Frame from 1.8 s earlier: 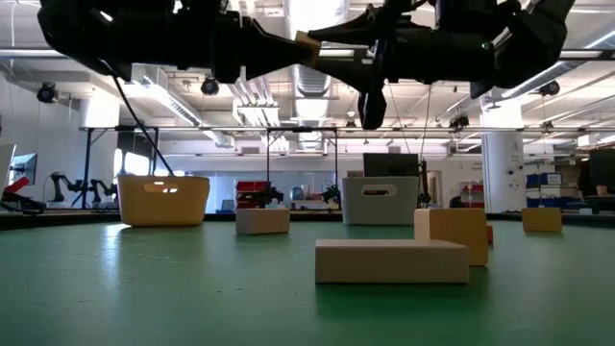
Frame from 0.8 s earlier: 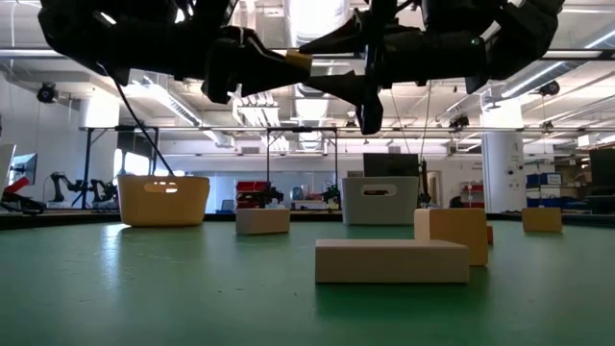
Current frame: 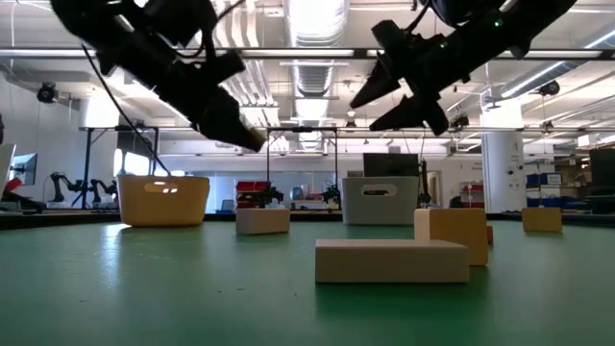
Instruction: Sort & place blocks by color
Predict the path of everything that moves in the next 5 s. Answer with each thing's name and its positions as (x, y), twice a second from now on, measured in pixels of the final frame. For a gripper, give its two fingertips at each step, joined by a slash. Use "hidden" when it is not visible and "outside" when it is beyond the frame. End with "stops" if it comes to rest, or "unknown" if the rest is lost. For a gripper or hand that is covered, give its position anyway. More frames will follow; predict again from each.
plain wooden block: (262, 221) (262, 221) (262, 221) (262, 221) (262, 221) (270, 211) (282, 193) (336, 112) (344, 96) (348, 86) (359, 102)
robot's left gripper: (257, 140)/(260, 143) (173, 171)/(186, 176) (194, 152)/(208, 156) (261, 160)/(274, 156) (259, 203)/(272, 203) (254, 213)/(271, 217) (277, 198)/(283, 200) (337, 116)/(337, 119) (350, 90)/(352, 90) (349, 92)/(352, 92) (338, 104)/(342, 108)
robot's right gripper: (354, 106)/(370, 126) (356, 122)/(373, 138) (361, 132)/(379, 146) (363, 134)/(380, 147) (364, 136)/(380, 148) (364, 136)/(380, 148) (357, 113)/(366, 124) (363, 59)/(357, 77) (361, 62)/(356, 78) (360, 72)/(358, 77) (359, 83)/(360, 88)

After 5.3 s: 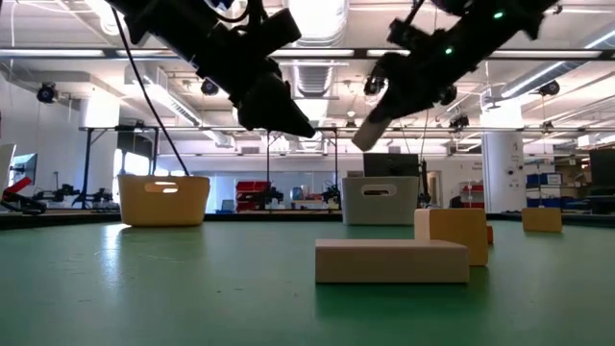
plain wooden block: (375, 126) (386, 135) hidden hidden hidden hidden hidden hidden hidden hidden hidden
red block: (461, 235) (461, 235) (461, 235) (461, 235) (461, 235) (461, 235) hidden hidden (370, 49) (372, 10) (368, 16)
robot's left gripper: (305, 120)/(311, 131) (304, 121)/(311, 131) (304, 122)/(311, 131) (309, 123)/(314, 130) (310, 118)/(315, 125) (312, 115)/(317, 121) (314, 112)/(319, 118) (322, 85)/(325, 86) (330, 31)/(336, 20) outside outside
robot's right gripper: (373, 119)/(380, 119) (380, 148)/(388, 148) (362, 149)/(380, 148) (366, 127)/(376, 132) (409, 113)/(402, 131) (457, 220)/(443, 214) (464, 248)/(457, 242) (424, 197)/(419, 194) (370, 30)/(367, 40) (371, 7)/(367, 17) (371, 8)/(367, 18)

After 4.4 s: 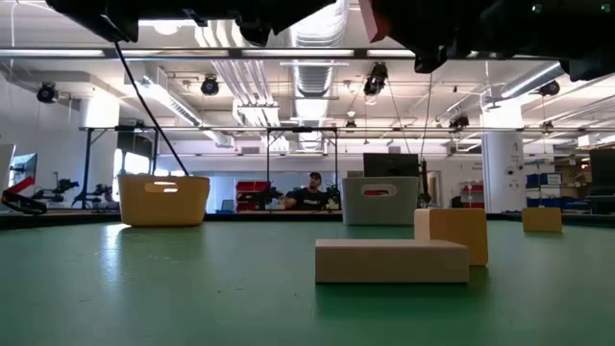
red block: (373, 9) (369, 14) (365, 20) (364, 23) (358, 33) (294, 71) (131, 70) hidden hidden hidden hidden
robot's left gripper: outside outside (363, 4)/outside (364, 4)/outside (363, 5)/outside (335, 52)/(342, 47) (116, 67)/(110, 52) outside outside outside (175, 87)/(152, 69)
robot's right gripper: (371, 6)/(367, 17) (371, 7)/(367, 18) (363, 23)/(361, 32) (362, 30)/(360, 39) (362, 27)/(359, 41) (378, 8)/(384, 29) (391, 46)/(387, 60) (382, 61)/(380, 74) (385, 62)/(383, 76) (433, 38)/(412, 70) (500, 167)/(494, 166)

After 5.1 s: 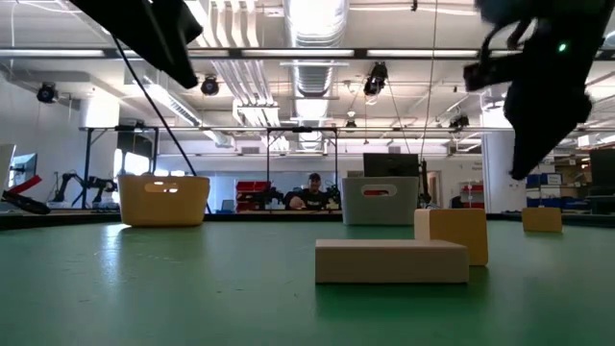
yellow triangular block: (542, 220) (551, 220) (560, 220) (537, 209) (491, 189) (422, 111) (361, 31) (337, 25) (331, 29) (299, 53) (219, 102)
robot's left gripper: (192, 85)/(171, 70) (217, 90)/(203, 85) (221, 92)/(209, 88) (222, 92)/(209, 88) (224, 91)/(212, 86) (294, 51)/(291, 39) (311, 3)/outside (323, 21)/outside (331, 14)/outside (322, 46)/(328, 38) (201, 92)/(212, 93)
robot's right gripper: (521, 177)/(522, 168) (521, 208)/(537, 198) (544, 194)/(557, 189) (568, 213)/(581, 205) (563, 219)/(569, 216) (395, 105)/(395, 115) (367, 26)/(363, 36) (335, 29)/(332, 40) (332, 33)/(329, 43) (330, 60)/(333, 73) (368, 103)/(384, 108)

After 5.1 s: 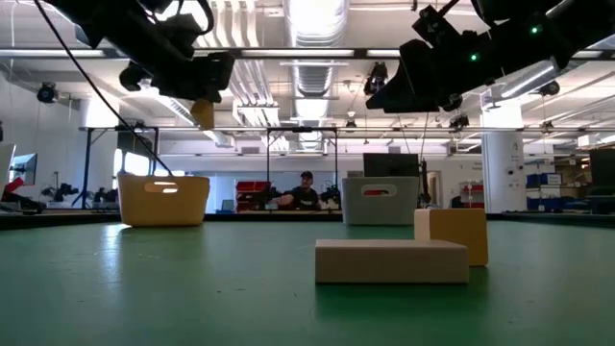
robot's left gripper: (204, 95)/(215, 96) (187, 128)/(197, 129) (151, 152)/(162, 158) (173, 135)/(186, 139) (240, 88)/(250, 85) (249, 60)/(257, 50) (250, 59)/(256, 49) (250, 58)/(255, 50) (251, 57)/(254, 51) (255, 50)/(258, 45) (256, 49)/(260, 43)
robot's right gripper: (368, 104)/(384, 108) (368, 108)/(383, 113) (367, 108)/(383, 113) (363, 100)/(375, 110) (360, 78)/(366, 95) (382, 33)/(379, 64) (461, 111)/(442, 125) (528, 117)/(478, 140) (472, 158)/(444, 164) (461, 240)/(439, 228) (447, 237)/(438, 232)

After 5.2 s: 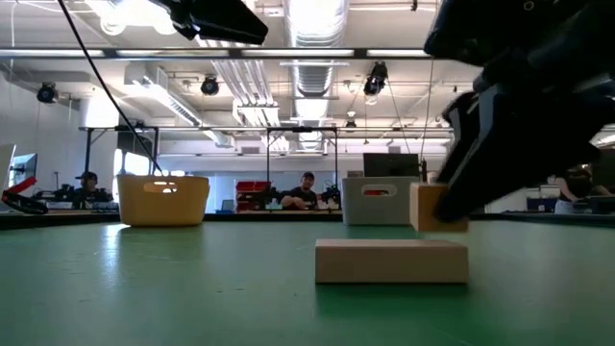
yellow square block: (439, 208) (386, 116) (360, 88) (353, 73) (345, 67) (337, 69) (330, 71) (317, 72) (253, 125) (205, 157) hidden
robot's left gripper: (261, 40)/(264, 34) (268, 33)/(273, 25) (271, 40)/(276, 33) (307, 37)/(306, 22) (330, 50)/(318, 71) (335, 47)/(324, 68) (333, 54)/(327, 65) (328, 64)/(325, 73) (262, 115)/(263, 121) (204, 156)/(208, 156) (177, 177)/(182, 178)
robot's right gripper: (442, 214)/(433, 210) (385, 121)/(384, 118) (358, 92)/(360, 94) (353, 70)/(353, 74) (340, 60)/(336, 80) (327, 47)/(324, 70) (323, 44)/(320, 74) (319, 49)/(319, 89) (362, 75)/(375, 93) (377, 93)/(390, 97) (378, 99)/(389, 104)

